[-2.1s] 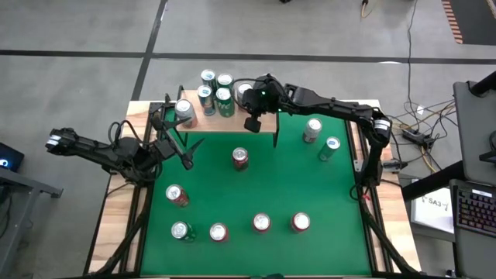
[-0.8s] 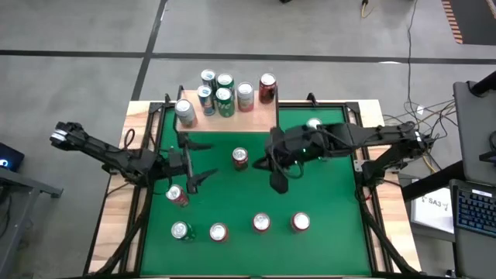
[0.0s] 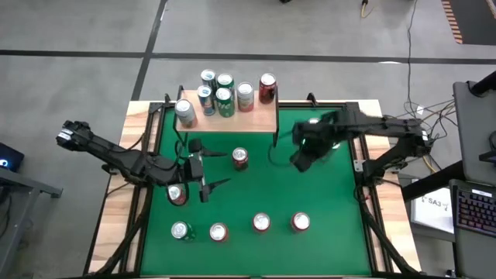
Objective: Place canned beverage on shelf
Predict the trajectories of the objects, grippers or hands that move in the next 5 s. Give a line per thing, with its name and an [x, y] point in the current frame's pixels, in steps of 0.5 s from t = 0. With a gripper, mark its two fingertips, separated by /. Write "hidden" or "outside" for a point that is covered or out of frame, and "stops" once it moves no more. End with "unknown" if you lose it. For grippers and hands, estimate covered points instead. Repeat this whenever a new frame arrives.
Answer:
slim teal and blue can: [329, 149] [329, 149] [329, 149] [329, 149] [329, 149] [329, 149] [305, 158] [280, 168] [258, 179] [248, 186] [245, 184]
robot's left gripper: [227, 155]/[230, 177] [215, 143]/[221, 165] [201, 132]/[208, 154] [202, 133]/[209, 154] [204, 136]/[212, 157] [208, 139]/[215, 160] [211, 142]/[218, 162] [232, 161]/[236, 182] [243, 173]/[245, 195] [248, 178]/[251, 198] [247, 176]/[250, 189]
robot's right gripper: [305, 156]/[305, 156] [329, 130]/[329, 130] [326, 134]/[332, 132] [327, 148]/[344, 143] [324, 148]/[341, 143] [328, 152]/[337, 148] [320, 144]/[329, 141] [291, 159]/[295, 148] [267, 188]/[266, 174] [255, 191]/[254, 178] [256, 192]/[254, 176]

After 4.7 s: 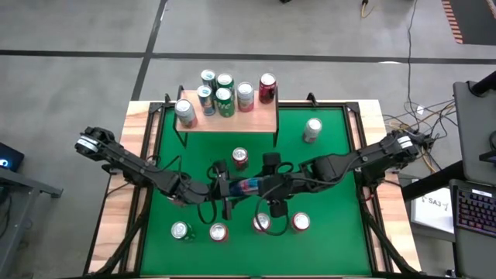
slim teal and blue can: [246, 187] [244, 182] [237, 168] [226, 156] [219, 153] [218, 154] [217, 158] stops
robot's left gripper: [249, 180]/[250, 195] [246, 175]/[249, 187] [237, 160]/[241, 173] [223, 148]/[229, 160] [216, 146]/[223, 157] [216, 147]/[222, 159] [216, 151]/[222, 164] [214, 154]/[220, 166] [210, 151]/[216, 164] [214, 151]/[220, 163] [212, 147]/[223, 165]
robot's right gripper: [256, 192]/[254, 178] [256, 190]/[254, 173] [247, 175]/[247, 154] [241, 168]/[242, 145] [241, 168]/[242, 146] [238, 170]/[241, 148] [241, 168]/[245, 147] [240, 170]/[243, 150] [220, 164]/[225, 145] [209, 164]/[214, 145] [209, 162]/[212, 148]

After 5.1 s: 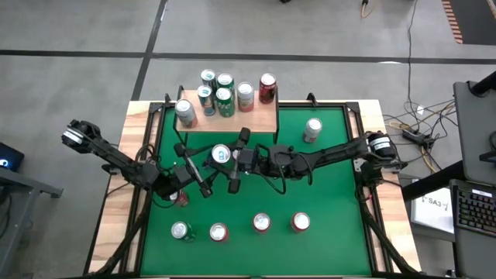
slim teal and blue can: [219, 157] [224, 143] [226, 124] [216, 120] [204, 119] [204, 119] [208, 116] [210, 113] stops
robot's left gripper: [212, 146]/[223, 165] [206, 141]/[219, 158] [194, 136]/[204, 153] [177, 130]/[184, 144] [167, 124]/[173, 138] stops
robot's right gripper: [208, 160]/[212, 146] [214, 144]/[218, 130] [217, 125]/[221, 113] [206, 122]/[209, 110] [194, 122]/[197, 111] [195, 119]/[199, 108] [199, 115]/[205, 105] [201, 111]/[207, 102] [201, 111]/[209, 100] [201, 111]/[208, 100] [198, 105]/[205, 93]

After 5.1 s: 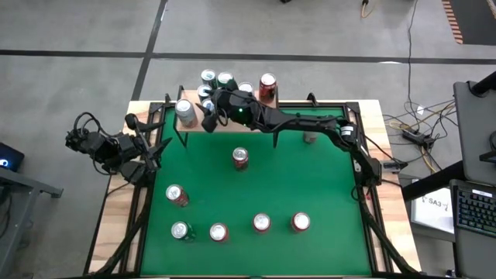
robot's left gripper: [165, 124]/[172, 137] [165, 124]/[172, 137] [165, 124]/[172, 137] [165, 124]/[171, 137] [165, 123]/[171, 137] [165, 123]/[171, 137] [165, 123]/[171, 137] [165, 123]/[171, 137] [178, 133]/[183, 145] [194, 137]/[194, 138] [202, 113]/[202, 113]
robot's right gripper: [197, 102]/[205, 91] [205, 101]/[207, 98] [204, 100]/[204, 100] [206, 104]/[206, 104] [205, 109]/[205, 109] [206, 106]/[206, 106] [219, 112]/[219, 112] [215, 111]/[215, 111] [227, 117]/[227, 117] [240, 114]/[240, 114] [238, 120]/[238, 120]

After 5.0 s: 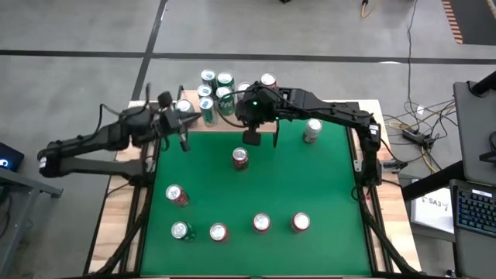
robot's left gripper: [202, 113]/[202, 113] [207, 101]/[207, 101] [206, 103]/[206, 103] [207, 102]/[207, 102] [203, 98]/[203, 98] [204, 100]/[204, 100] [204, 103]/[204, 103] [206, 103]/[206, 103] [206, 103]/[206, 103] [208, 105]/[208, 105] [203, 100]/[203, 100]
robot's right gripper: [238, 120]/[238, 120] [220, 112]/[220, 112] [217, 110]/[217, 110] [216, 107]/[216, 107] [212, 113]/[212, 113] [212, 110]/[212, 110] stops

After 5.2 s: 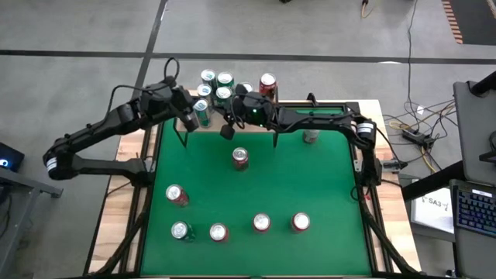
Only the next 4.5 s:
robot's left gripper: [200, 98]/[200, 98] [204, 101]/[204, 101] [200, 100]/[200, 100] [198, 108]/[198, 108] [198, 110]/[198, 110] [197, 108]/[197, 108] [197, 104]/[197, 104] [197, 92]/[197, 92] [204, 95]/[204, 95] [214, 134]/[214, 134]
robot's right gripper: [213, 107]/[213, 107] [212, 102]/[212, 102] [209, 101]/[209, 101] [206, 97]/[206, 97] [205, 101]/[205, 101] [204, 106]/[204, 106] [207, 102]/[207, 102] [222, 102]/[222, 102] [249, 113]/[249, 113] [268, 138]/[268, 138]

